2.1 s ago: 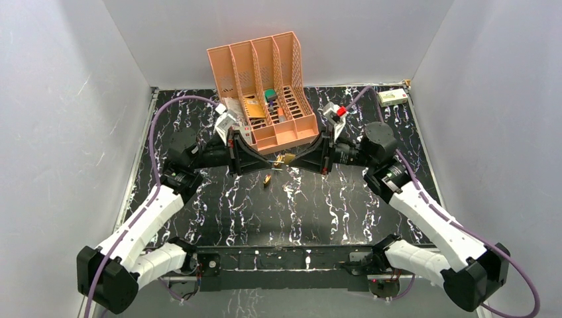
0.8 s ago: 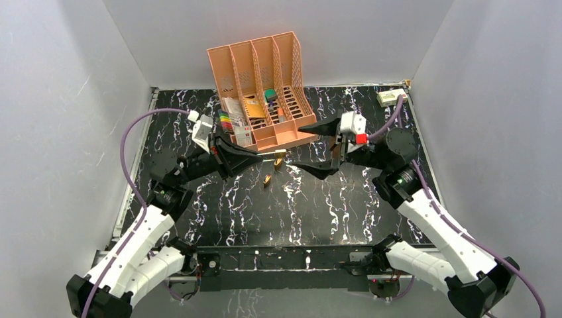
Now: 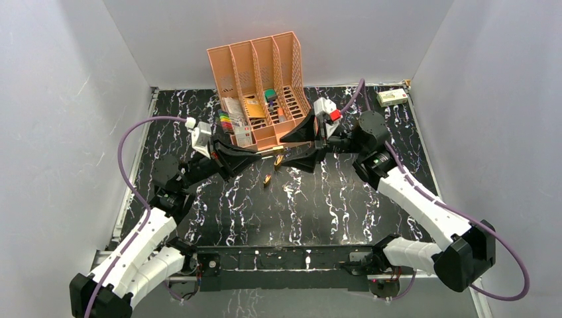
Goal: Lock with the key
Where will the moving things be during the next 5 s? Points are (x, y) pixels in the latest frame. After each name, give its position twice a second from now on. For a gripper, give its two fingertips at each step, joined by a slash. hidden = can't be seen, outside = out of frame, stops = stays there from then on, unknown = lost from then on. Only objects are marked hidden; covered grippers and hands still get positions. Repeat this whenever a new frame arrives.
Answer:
brass padlock with long shackle: (273, 152) (273, 152) (273, 152) (273, 152) (273, 153) (275, 158) stops
robot's left gripper: (261, 153)/(261, 154) (261, 154)/(261, 155) (261, 154)/(261, 155) (261, 154)/(261, 155) (260, 153)/(260, 154) (257, 147)/(263, 166) (262, 169)/(260, 187) (264, 169)/(263, 176) (265, 167)/(265, 171) (266, 166)/(266, 168) (267, 166)/(267, 167)
robot's right gripper: (280, 161)/(279, 140) (278, 157)/(277, 140) (276, 154)/(276, 141) (275, 152)/(274, 144) (275, 151)/(274, 148) (279, 155)/(278, 152) (285, 159)/(284, 156) stops

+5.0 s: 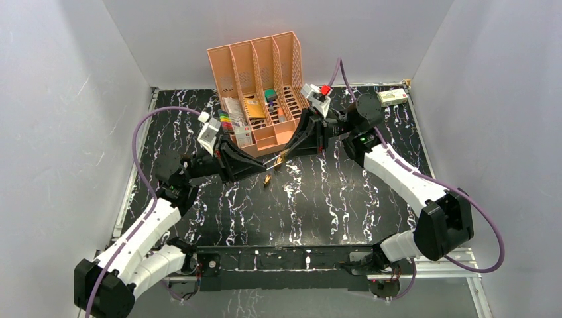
brass padlock with long shackle: (278, 159) (277, 156) (275, 153) (272, 151) stops
robot's left gripper: (267, 166)/(267, 167) (267, 162)/(267, 164) (268, 161)/(268, 162) (268, 157)/(268, 158) (268, 154)/(268, 155) (267, 153)/(267, 154) (259, 149)/(259, 150) (260, 148)/(260, 149) (260, 145)/(260, 146) stops
robot's right gripper: (283, 155)/(281, 153) (282, 153)/(281, 151) (280, 150)/(279, 148) (275, 146)/(274, 143) (273, 145)/(272, 142) (270, 144)/(270, 141) (272, 155)/(271, 152) (272, 159)/(271, 156) (281, 162)/(275, 147) (289, 159)/(284, 141) (288, 160)/(285, 145)

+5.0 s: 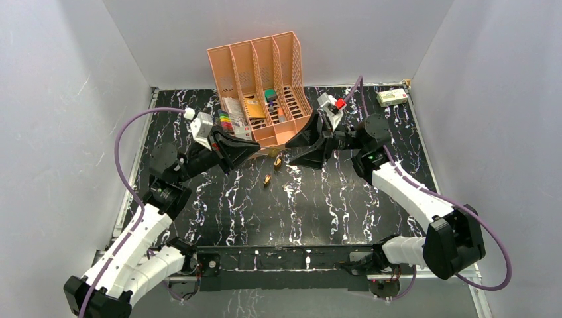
brass padlock with long shackle: (269, 152) (269, 152) (270, 151) (270, 151) (270, 151) (270, 152) (268, 153) (262, 147) (256, 141) (247, 158) (243, 189)
robot's left gripper: (259, 143)/(260, 144) (260, 143)/(261, 144) (261, 142)/(261, 143) (261, 142)/(262, 143) (261, 142)/(262, 143) (260, 143)/(261, 145) (259, 144)/(260, 145) (251, 133)/(252, 135) (248, 130)/(249, 131) (244, 154)/(245, 154) (242, 185)/(243, 186)
robot's right gripper: (289, 160)/(285, 145) (285, 158)/(283, 147) (281, 157)/(280, 150) (279, 156)/(279, 152) (278, 153)/(278, 153) (279, 154)/(279, 154) (280, 154)/(280, 154) (283, 164)/(283, 164) (283, 166)/(283, 166) (274, 178)/(274, 178) (267, 188)/(267, 188)

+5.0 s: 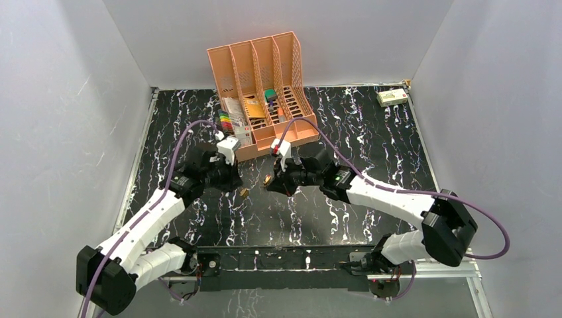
robot's left gripper: (242, 182)/(243, 182) (244, 186)/(245, 187) (244, 186)/(245, 187) (247, 187)/(248, 188) (251, 188)/(253, 188) (251, 188)/(252, 188) (252, 188)/(253, 189) (250, 188)/(251, 189) stops
robot's right gripper: (267, 187)/(267, 187) (267, 197)/(267, 197) (267, 201)/(267, 201) (270, 204)/(270, 204) (272, 207)/(272, 207) (269, 209)/(269, 209) (268, 210)/(268, 210) (267, 210)/(267, 210) (265, 210)/(265, 210) stops

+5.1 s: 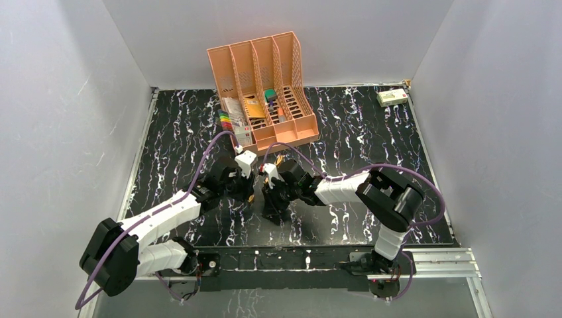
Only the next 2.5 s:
robot's left gripper: (247, 188)/(253, 191) (246, 186)/(255, 191) (241, 173)/(262, 186) (232, 155)/(256, 165) (204, 141)/(230, 143) (205, 141)/(230, 144)
robot's right gripper: (262, 213)/(265, 210) (261, 213)/(267, 205) (259, 203)/(269, 186) (284, 169)/(302, 155) (306, 148)/(329, 138) (319, 144)/(343, 136)

